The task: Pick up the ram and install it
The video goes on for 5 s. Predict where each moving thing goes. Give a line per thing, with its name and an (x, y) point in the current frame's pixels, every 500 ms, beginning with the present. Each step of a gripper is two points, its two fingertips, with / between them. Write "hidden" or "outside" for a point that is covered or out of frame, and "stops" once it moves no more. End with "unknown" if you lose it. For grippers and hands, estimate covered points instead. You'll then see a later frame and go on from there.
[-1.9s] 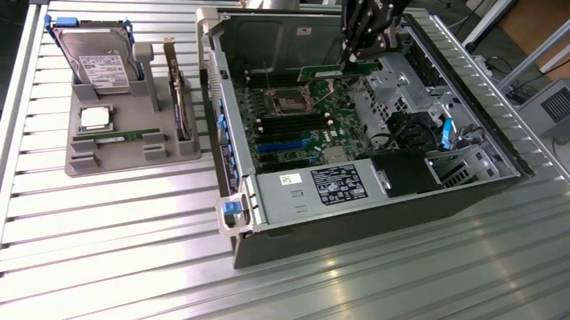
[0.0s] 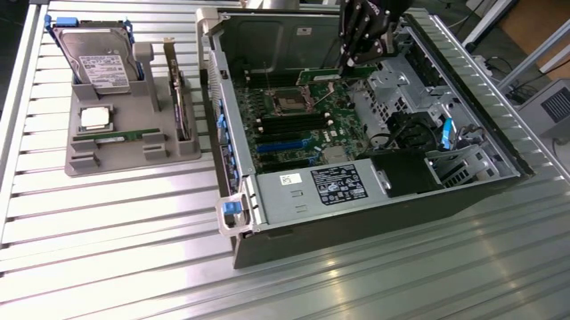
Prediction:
gripper: (342, 70)/(343, 71) (342, 71)/(343, 72) (341, 72)/(342, 74) (341, 74)/(341, 75) (340, 75)/(341, 76) (340, 75)/(340, 77) (339, 76)/(340, 78) stops

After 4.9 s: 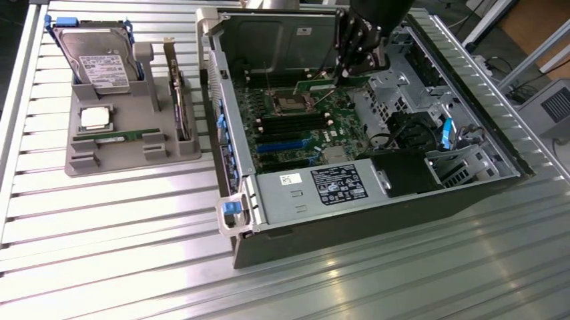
gripper: (338, 80)/(338, 82) (337, 82)/(338, 83) (336, 83)/(337, 84) (336, 84)/(337, 85) (335, 85)/(336, 86) (335, 86)/(336, 88) (334, 87)/(335, 89) stops

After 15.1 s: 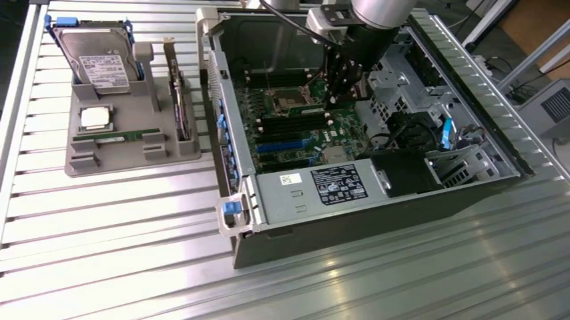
green RAM stick: (322, 108) (321, 109) (320, 110) (318, 110) (316, 111) (314, 111) (311, 112) (309, 113) (307, 113) stops
gripper: (327, 105)/(327, 107) (327, 106)/(327, 107) (326, 106)/(327, 108) (326, 107)/(327, 108) (326, 108)/(326, 109) (325, 108)/(326, 110) (319, 109)/(320, 110) (315, 109)/(315, 111) (311, 110)/(311, 112) stops

